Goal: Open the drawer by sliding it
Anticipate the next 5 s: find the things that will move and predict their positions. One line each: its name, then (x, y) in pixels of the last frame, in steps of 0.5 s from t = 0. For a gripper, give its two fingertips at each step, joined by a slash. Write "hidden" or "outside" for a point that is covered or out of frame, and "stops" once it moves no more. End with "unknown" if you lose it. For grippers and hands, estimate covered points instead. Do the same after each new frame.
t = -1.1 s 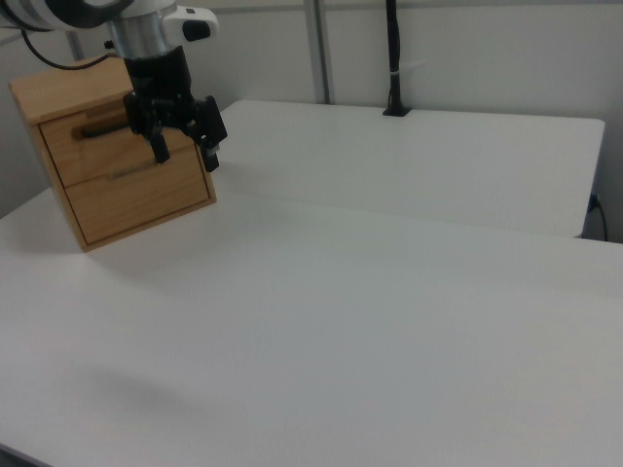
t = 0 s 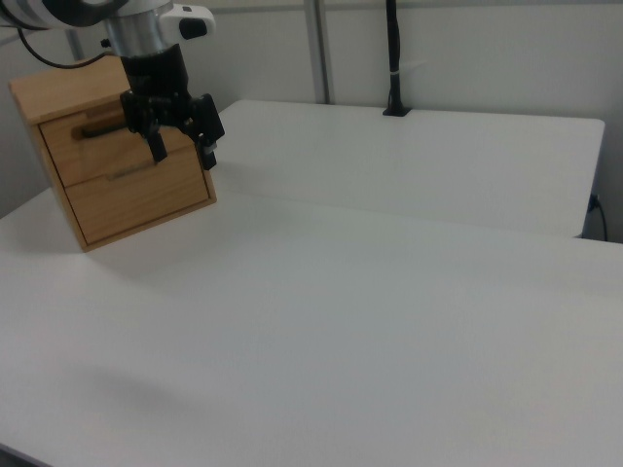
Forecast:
wooden drawer with black handle: (119, 134) (119, 134) (119, 134) (119, 134) (119, 134) (119, 134) (119, 134) (119, 134) (119, 134) (123, 138) (130, 145)
gripper: (209, 166)/(164, 159) (213, 171)/(157, 174) (203, 176)/(147, 181) (144, 172)/(114, 153) (141, 157)/(127, 125) (120, 132)/(113, 115) (124, 131)/(121, 122) (126, 132)/(124, 126) (126, 131)/(124, 126) (130, 135)/(128, 129) (143, 145)/(140, 140)

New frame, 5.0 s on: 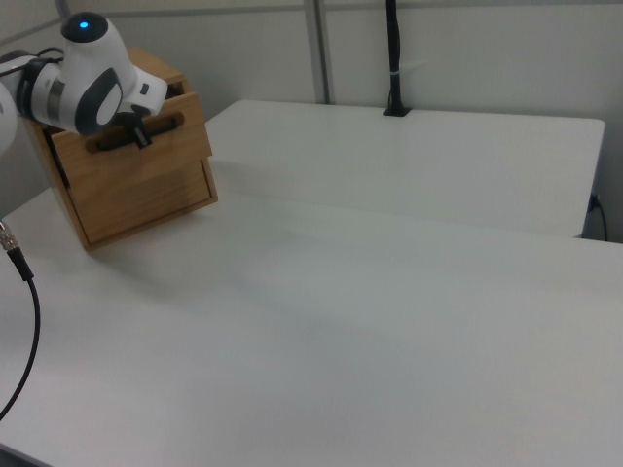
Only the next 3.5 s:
wooden drawer with black handle: (130, 145) (140, 153) (149, 160) (152, 163) (155, 166) stops
gripper: (144, 145)/(141, 140) (159, 156)/(155, 151) (175, 170)/(170, 166) (180, 178)/(175, 174) (189, 179)/(183, 174) (196, 171)/(164, 148) (195, 153)/(160, 132) (205, 151)/(162, 140)

